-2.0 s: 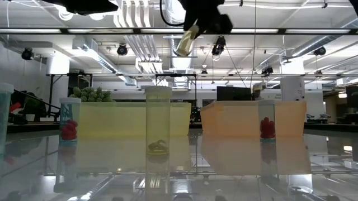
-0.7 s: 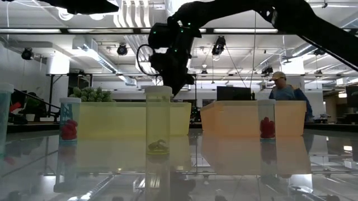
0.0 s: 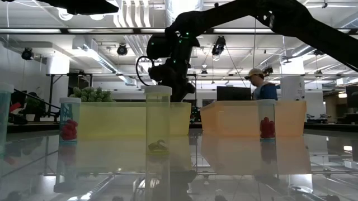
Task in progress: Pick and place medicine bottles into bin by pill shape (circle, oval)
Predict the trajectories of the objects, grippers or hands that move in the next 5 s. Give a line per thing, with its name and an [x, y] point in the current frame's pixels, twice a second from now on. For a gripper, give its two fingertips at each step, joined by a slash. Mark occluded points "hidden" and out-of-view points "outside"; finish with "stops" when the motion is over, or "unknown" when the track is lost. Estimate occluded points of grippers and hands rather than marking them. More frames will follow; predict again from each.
robot's left gripper: [115, 8]/[115, 8] [115, 8]/[115, 8] [115, 8]/[115, 8] [115, 8]/[115, 8] [116, 8]/[116, 8] outside [133, 15]/[133, 14] [141, 15]/[141, 14] stops
robot's right gripper: [162, 107]/[166, 108] [161, 107]/[166, 108] [165, 90]/[171, 92] [166, 52]/[169, 55] [188, 34]/[189, 38] [207, 27]/[205, 30] [214, 26]/[213, 29] [222, 42]/[218, 46] [261, 76]/[248, 81] [255, 100]/[242, 100] [251, 103]/[244, 103]

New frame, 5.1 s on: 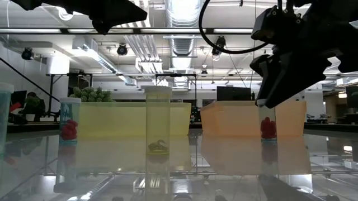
bottle with red pills: [267, 120] [245, 95] [227, 84] hidden hidden hidden hidden hidden hidden hidden hidden
robot's left gripper: [142, 16]/[142, 15] [142, 13]/[142, 12] [142, 11]/[142, 10] [142, 11]/[142, 10] [142, 11]/[142, 11] [142, 11]/[143, 10] [142, 11]/[143, 10] [143, 4]/[144, 3] outside outside outside
robot's right gripper: [250, 103]/[244, 103] [235, 64]/[231, 66] [215, 75]/[215, 75] [215, 94]/[216, 94] [212, 108]/[214, 107] [212, 108]/[214, 107] [214, 78]/[216, 79] [227, 37]/[225, 42] [241, 5]/[236, 8] outside outside

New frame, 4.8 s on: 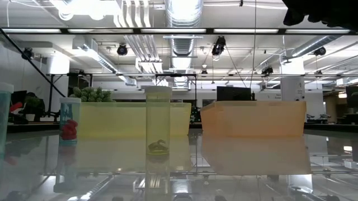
teal pill bottle: [2, 119] [2, 119] [2, 119] [2, 119] [2, 119] [2, 119] [1, 119] [31, 81] [80, 16] [124, 40] [146, 79]
robot's left gripper: outside outside outside outside/[8, 36] outside/[16, 55] [1, 74]/[18, 61] outside/[1, 93] outside outside [143, 38]/[145, 31] [147, 72]/[149, 71]

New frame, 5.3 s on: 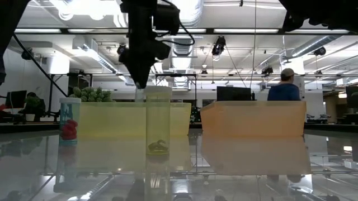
teal pill bottle: [140, 95] hidden [122, 104] [122, 106] hidden hidden hidden hidden hidden hidden hidden
robot's left gripper: [138, 88]/[141, 87] [132, 103]/[135, 103] [127, 98]/[130, 97] [120, 99]/[123, 98] [123, 99]/[126, 99] [119, 107]/[122, 107] [117, 109]/[122, 109] [115, 103]/[121, 102] [123, 79]/[128, 76] [152, 30]/[152, 22] outside
robot's right gripper: outside/[264, 1] [266, 2]/[263, 4] [266, 4]/[263, 5] [266, 3]/[263, 5] [266, 3]/[263, 5] [266, 3]/[263, 5] [266, 3]/[263, 5] [266, 3]/[263, 5] [266, 3]/[263, 5] [266, 5]/[263, 7] outside

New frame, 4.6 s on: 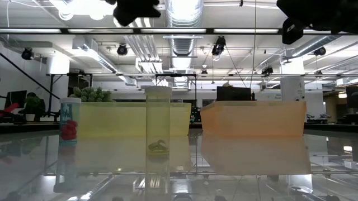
teal pill bottle: hidden hidden hidden hidden hidden hidden hidden hidden hidden [318, 27] [211, 53]
robot's left gripper: [156, 16]/[154, 7] outside [165, 0]/outside [152, 3]/outside [149, 4]/outside [149, 3]/outside [149, 4]/outside [149, 4]/outside [134, 10]/[129, 6] [121, 8]/[117, 4] [121, 6]/[116, 2]
robot's right gripper: [266, 5]/[263, 7] outside outside outside/[328, 3] outside outside outside outside outside [296, 15]/[300, 28] [192, 44]/[196, 51]

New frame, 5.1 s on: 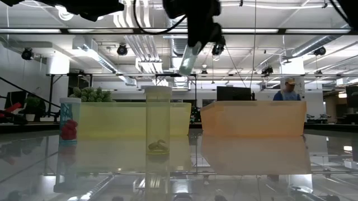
teal pill bottle: [189, 59] [167, 86] [169, 103] hidden hidden hidden hidden hidden hidden hidden hidden
robot's right gripper: [184, 50]/[187, 56] [164, 75]/[166, 77] [166, 94]/[169, 94] [166, 104]/[169, 105] [162, 105]/[166, 106] [170, 79]/[174, 82] [168, 40]/[170, 45] [164, 10]/[166, 17] outside/[170, 2] outside/[181, 4] [189, 3]/[186, 10]

